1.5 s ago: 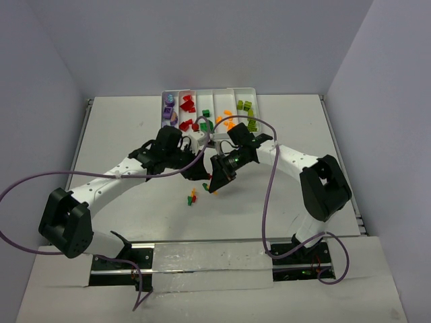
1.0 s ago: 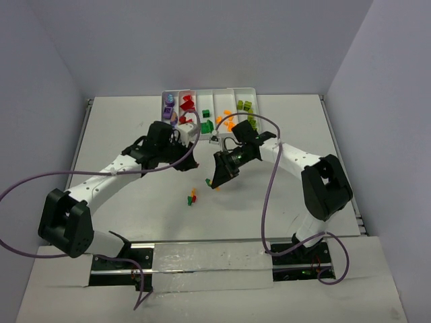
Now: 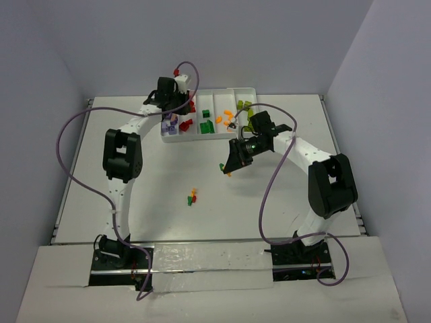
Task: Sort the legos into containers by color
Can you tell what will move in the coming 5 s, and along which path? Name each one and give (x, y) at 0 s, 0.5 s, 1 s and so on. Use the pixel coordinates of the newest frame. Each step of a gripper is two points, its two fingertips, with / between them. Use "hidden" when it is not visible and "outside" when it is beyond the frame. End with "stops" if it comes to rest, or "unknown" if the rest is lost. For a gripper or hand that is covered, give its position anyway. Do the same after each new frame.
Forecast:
green rectangular lego: (222, 167) (219, 161) (216, 156) (211, 156) (207, 157) (206, 159) (204, 177) (191, 209) (167, 230) (166, 231) hidden
long orange lego: (228, 172) (225, 167) (222, 162) (218, 161) (214, 161) (213, 162) (212, 162) (217, 159) (233, 155) (237, 157) (238, 159)
robot's left gripper: (188, 109)/(191, 110) (181, 111)/(192, 113) (185, 116)/(193, 120) (194, 157)/(195, 157) (200, 153)/(198, 152) (206, 159)/(204, 158) (205, 157)/(204, 156) (205, 157)/(205, 157) (188, 177)/(190, 181) (167, 209)/(165, 224) (170, 221)/(168, 237)
robot's right gripper: (224, 172)/(226, 171) (223, 166)/(225, 165) (220, 161)/(221, 160) (218, 160)/(219, 159) (212, 166)/(212, 163) (210, 165)/(210, 163) (210, 166)/(209, 163) (210, 165)/(210, 162) (230, 155)/(231, 154) (234, 158)/(236, 156) (235, 159)/(237, 158)

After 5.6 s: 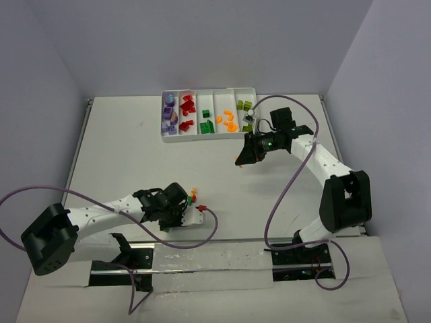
green rectangular lego: (165, 229) (165, 229) hidden hidden hidden hidden hidden hidden hidden (210, 112) (211, 114)
long orange lego: (239, 162) (239, 162) (239, 162) (239, 163) (239, 163) (239, 163) (240, 157) (242, 150) (242, 146) (241, 125) (232, 106)
robot's left gripper: (174, 224)/(174, 224) (173, 210)/(174, 225) (163, 223)/(164, 234) (167, 220)/(167, 235) (167, 224)/(166, 234) (168, 224)/(167, 232) (180, 185)/(181, 192) (200, 110)/(206, 114) (202, 105)/(208, 107) (195, 94)/(208, 100) (164, 90)/(184, 97)
robot's right gripper: (236, 162)/(238, 161) (236, 163)/(238, 162) (236, 162)/(238, 161) (236, 163)/(238, 161) (236, 164)/(238, 163) (236, 164)/(238, 162) (236, 162)/(238, 161) (238, 149)/(240, 148) (240, 148)/(242, 147) (240, 129)/(242, 128) (227, 99)/(231, 99)

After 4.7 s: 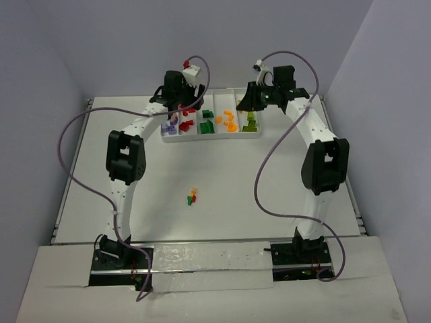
long orange lego: (240, 108) (227, 104) (224, 106) hidden (228, 101) stops
green sloped lego: (190, 201) (190, 201) (190, 201) (190, 201) (190, 201) (190, 201) (190, 201) (190, 201) (190, 201) (190, 194) (203, 159)
small red lego: (194, 199) (194, 199) (194, 199) (194, 199) (194, 199) (194, 199) (194, 199) (194, 199) (194, 199) (194, 196) (205, 163)
small orange lego: (193, 192) (193, 192) (193, 192) (193, 192) (193, 192) (193, 192) (193, 192) (193, 192) hidden hidden (211, 157)
robot's left gripper: (188, 95)/(203, 101) (161, 98)/(180, 105) (160, 133)/(177, 139) (161, 143)/(177, 149) (149, 145)/(162, 149) (146, 148)/(153, 148) (146, 149)/(153, 150) (146, 150)/(153, 151) (146, 151)/(152, 152) (147, 155)/(153, 154) (177, 149)/(184, 149)
robot's right gripper: (237, 109)/(240, 109) (223, 101)/(226, 101) (217, 99)/(228, 98) (218, 102)/(227, 101) (208, 154)/(210, 149) (201, 182)/(198, 176) (197, 196)/(189, 189) (197, 193)/(190, 187) (196, 195)/(191, 192) (197, 193)/(196, 191) (214, 163)/(215, 161)

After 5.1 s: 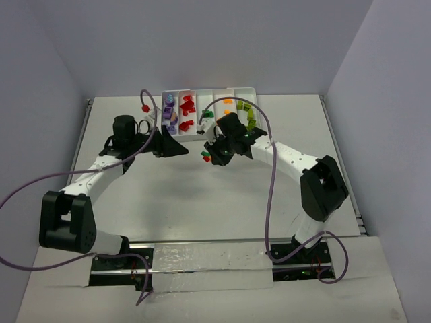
green sloped lego: (205, 154) (205, 154) (205, 154) hidden hidden hidden hidden hidden hidden (206, 117) (207, 119)
small red lego: (206, 159) (204, 159) (203, 159) (202, 159) (204, 160) (205, 160) (206, 162) (200, 172) (197, 178) (221, 155) (226, 155)
small orange lego: (211, 157) (210, 158) (209, 159) (208, 159) (210, 160) (211, 160) hidden (207, 172) (204, 178) (227, 156) (232, 156)
robot's left gripper: (181, 150)/(188, 150) (194, 152)/(201, 151) (197, 151)/(204, 149) (204, 155)/(207, 155) (207, 156)/(209, 155) (207, 156)/(209, 156) (209, 157)/(211, 156) (207, 154)/(209, 153) (207, 143)/(209, 142) (203, 115)/(205, 115) (201, 115)/(209, 116)
robot's right gripper: (213, 163)/(214, 161) (210, 163)/(211, 162) (208, 164)/(210, 163) (208, 164)/(209, 163) (210, 166)/(211, 164) (211, 167)/(212, 165) (213, 167)/(214, 166) (204, 179)/(205, 177) (203, 182)/(204, 181) (228, 160)/(229, 158) (232, 161)/(233, 159)

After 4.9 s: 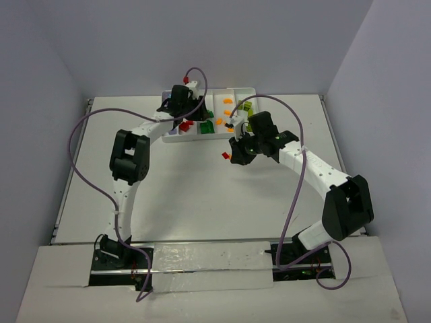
small red lego: (226, 155) (225, 153) (220, 150) (218, 148) (218, 149) (217, 149) (213, 154) (207, 166) (182, 149) (172, 130) hidden
small orange lego: (232, 156) (231, 154) (226, 150) (223, 148) (223, 148) (222, 149) (224, 145) (230, 135) hidden (223, 124) (222, 123)
robot's left gripper: (201, 115)/(209, 116) (196, 121)/(203, 120) (206, 140)/(212, 139) (212, 147)/(217, 147) (215, 149)/(218, 149) (215, 148)/(218, 148) (216, 149)/(217, 148) (206, 164)/(207, 164) (182, 146)/(183, 146) (171, 128)/(173, 128) (178, 107)/(180, 107)
robot's right gripper: (232, 161)/(233, 159) (233, 156)/(234, 155) (223, 154)/(224, 153) (222, 153)/(223, 151) (222, 154)/(223, 152) (221, 154)/(223, 153) (222, 154)/(223, 153) (231, 139)/(232, 138) (218, 127)/(220, 126) (217, 119)/(228, 115) (219, 123)/(236, 116)

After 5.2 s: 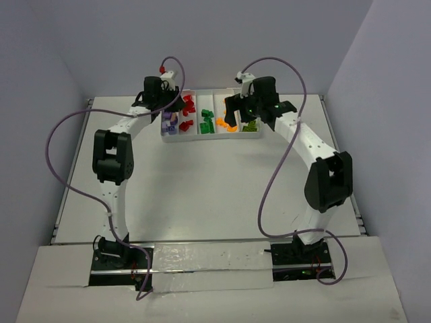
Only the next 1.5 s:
robot's left gripper: (183, 105)/(185, 105) (181, 111)/(191, 112) (168, 98)/(185, 100) (133, 140)/(154, 142)
robot's right gripper: (226, 120)/(244, 112) (238, 126)/(256, 120) (242, 129)/(261, 122) (256, 153)/(275, 147)

